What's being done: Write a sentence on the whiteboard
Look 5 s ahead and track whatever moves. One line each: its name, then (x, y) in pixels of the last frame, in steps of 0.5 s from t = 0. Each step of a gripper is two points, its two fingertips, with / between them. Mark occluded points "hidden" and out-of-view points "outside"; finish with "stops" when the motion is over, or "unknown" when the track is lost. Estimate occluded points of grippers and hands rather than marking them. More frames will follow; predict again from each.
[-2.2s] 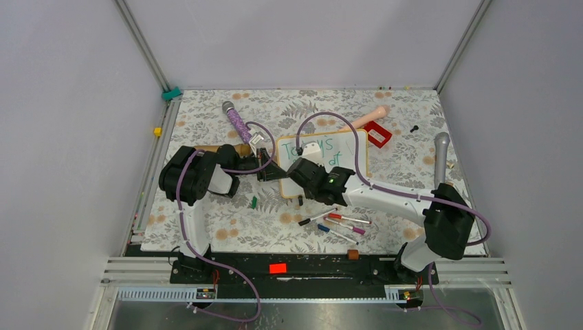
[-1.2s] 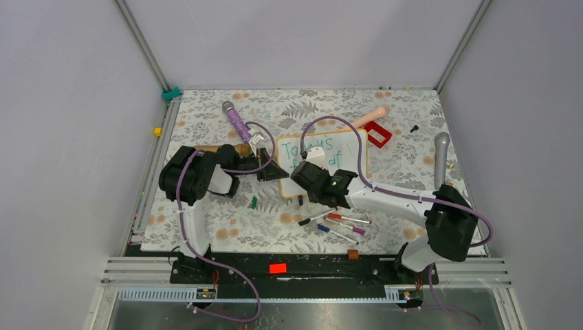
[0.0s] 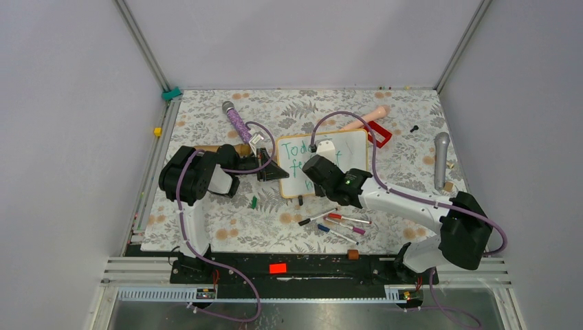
robot's right gripper: (320, 183)/(322, 183) (319, 185)/(321, 185) (323, 185)/(326, 184) (321, 181)/(323, 180) (321, 183)/(324, 182) (334, 182)/(336, 182) (335, 181)/(337, 181) (328, 178)/(330, 177) (326, 183)/(329, 182) (328, 189)/(330, 188) (325, 176)/(328, 176)

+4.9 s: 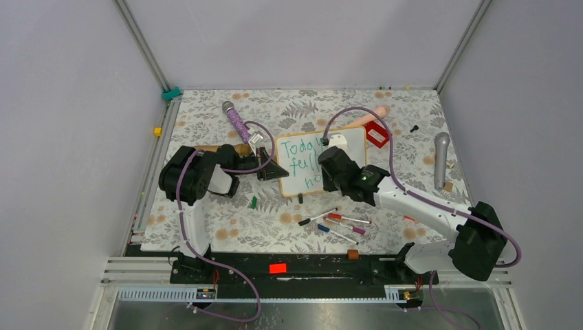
robot's right gripper: (325, 179)/(327, 178) (326, 175)/(329, 174) (326, 175)/(329, 175) (329, 176)/(331, 176) (329, 178)/(331, 177) (326, 180)/(328, 180) (332, 181)/(334, 181) (336, 180)/(338, 180) stops

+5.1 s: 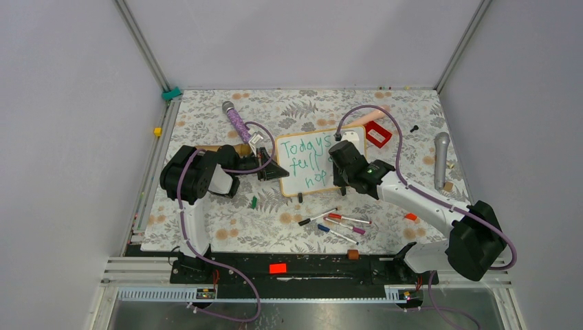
robot's left gripper: (289, 172)/(289, 173) (289, 172)/(289, 173) (289, 172)/(289, 173) (289, 173)/(290, 173) (289, 173)/(290, 173) (290, 173)/(290, 175) (283, 167)/(283, 174) (255, 153)/(263, 157) (221, 179)/(243, 177) (208, 188)/(231, 180) (231, 200)/(250, 195)
robot's right gripper: (337, 176)/(339, 176) (335, 178)/(337, 178) (340, 181)/(343, 181) (344, 178)/(346, 178) (345, 182)/(347, 182) (353, 178)/(356, 178) (354, 180)/(356, 180) (352, 168)/(354, 168) (351, 165)/(353, 165) (347, 165)/(350, 165) (347, 169)/(350, 169)

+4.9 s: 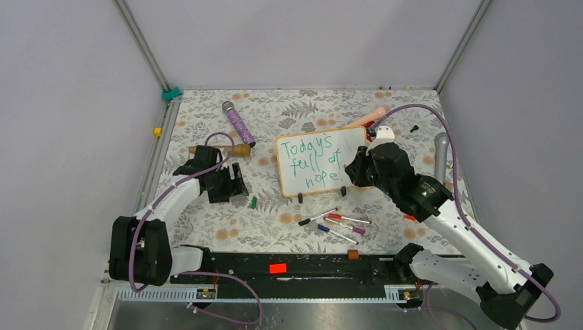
green marker: (350, 169) (351, 172) (350, 172) (346, 178) (326, 173) (306, 167) (300, 165) (299, 166) (299, 166) (299, 167) (302, 170)
green marker cap: (254, 202) (254, 202) (254, 202) (256, 202) (264, 180) (273, 157) (276, 158) (277, 160) stops
robot's left gripper: (229, 200)/(247, 194) (239, 202)/(256, 201) (247, 200)/(257, 200) (255, 199)/(256, 199) (268, 160)/(268, 159) (272, 154)/(272, 152) (274, 157)/(274, 155) (274, 158)/(274, 157) stops
robot's right gripper: (347, 168)/(350, 168) (348, 171)/(351, 171) (347, 172)/(350, 172) (343, 176)/(345, 176) (317, 175)/(319, 174) (300, 165)/(302, 164) (297, 164)/(299, 163) stops

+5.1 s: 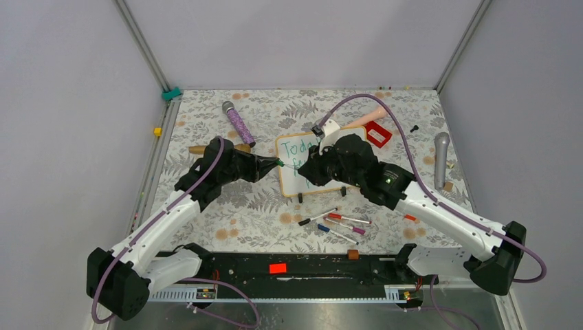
green marker: (302, 170) (304, 172) (303, 171) (303, 170) (300, 168) (297, 165) (293, 148) (296, 152) (312, 169) (353, 195) (362, 207)
green marker cap: (279, 162) (279, 160) (279, 160) (279, 160) (279, 160) (279, 159) (282, 141) (287, 148) (308, 170) (349, 200) (360, 211)
robot's left gripper: (277, 162)/(277, 160) (277, 159)/(277, 158) (277, 159)/(277, 158) (277, 159)/(277, 158) (277, 159)/(277, 158) (277, 160)/(277, 158) (280, 142)/(280, 141) (284, 148)/(284, 147) (290, 172)/(294, 148) (261, 163)/(276, 141) (237, 161)/(255, 145)
robot's right gripper: (299, 170)/(301, 169) (301, 172)/(303, 171) (301, 170)/(303, 169) (300, 169)/(302, 167) (298, 168)/(300, 167) (293, 166)/(295, 165) (287, 147)/(290, 146) (290, 152)/(293, 151) (311, 164)/(313, 163) (359, 200)/(361, 199) (361, 214)/(363, 213)

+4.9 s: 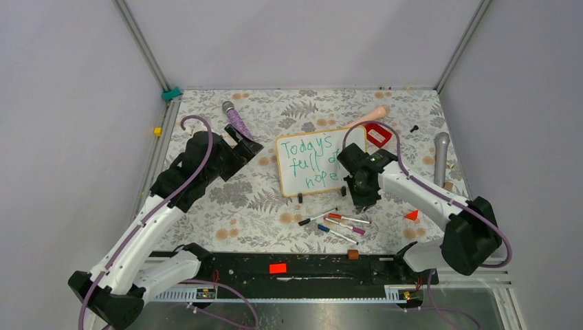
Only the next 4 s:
green marker: (361, 206) (361, 209) (348, 209) (335, 205) stops
green marker cap: (359, 211) (357, 212) (335, 207) (321, 203) stops
robot's left gripper: (242, 162)/(260, 146) (232, 160)/(252, 147) (233, 166)/(256, 155) (231, 167)/(255, 158) (212, 164)/(240, 159) (198, 168)/(224, 164) (201, 153)/(223, 150) stops
robot's right gripper: (361, 209)/(363, 209) (362, 205)/(365, 205) (341, 208)/(343, 208) (341, 186)/(362, 187) (378, 178)/(404, 182) (386, 170)/(411, 174) (382, 159)/(407, 162) stops

